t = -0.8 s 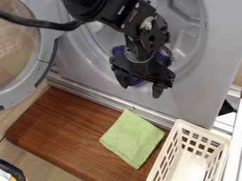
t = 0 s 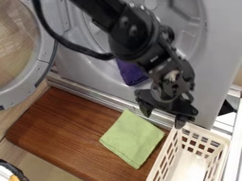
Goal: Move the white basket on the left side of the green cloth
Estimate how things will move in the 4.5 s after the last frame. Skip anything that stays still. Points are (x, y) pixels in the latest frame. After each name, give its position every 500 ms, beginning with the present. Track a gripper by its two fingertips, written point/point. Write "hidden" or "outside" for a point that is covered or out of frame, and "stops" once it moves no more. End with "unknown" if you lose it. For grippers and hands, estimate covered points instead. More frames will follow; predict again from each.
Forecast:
white plastic basket: (190, 158) (190, 158) (189, 157) (177, 152) (159, 144) (138, 138) (101, 132) (72, 130) (72, 137) (74, 138)
black robot gripper: (147, 116)/(178, 128) (152, 135)/(176, 145) (156, 146)/(172, 153) (150, 137)/(158, 142) (135, 123)/(142, 127) (115, 113)/(122, 115) (73, 117)/(81, 117) (39, 123)/(47, 121) (38, 132)/(57, 126) (40, 130)/(69, 120)

